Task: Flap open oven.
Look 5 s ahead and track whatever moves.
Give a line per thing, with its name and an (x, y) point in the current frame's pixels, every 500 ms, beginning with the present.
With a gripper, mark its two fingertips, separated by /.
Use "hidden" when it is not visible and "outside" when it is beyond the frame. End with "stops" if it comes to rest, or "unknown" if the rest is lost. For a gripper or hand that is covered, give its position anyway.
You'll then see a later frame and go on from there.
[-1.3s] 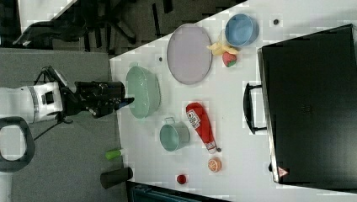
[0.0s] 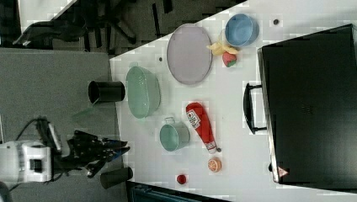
oven door with black handle: (262, 109) (262, 109) (262, 109) (262, 109) (262, 109) (262, 109) (261, 109) (257, 108) (253, 107) stops
robot gripper: (130, 148)/(128, 142) (146, 138)/(142, 132) (180, 128)/(176, 123) (214, 117)/(209, 115) (235, 115)/(230, 113) (254, 115)/(249, 113) (261, 114)/(257, 113) (253, 112)/(249, 111) (244, 111)/(241, 110) (242, 112)/(240, 112) (241, 112)/(238, 113)

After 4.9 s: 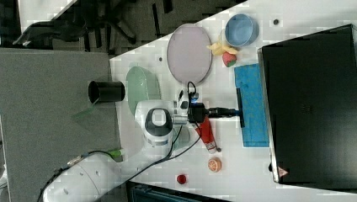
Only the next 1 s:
robot gripper: (242, 113)/(239, 114) (238, 109)/(235, 111) (235, 106)/(231, 108)

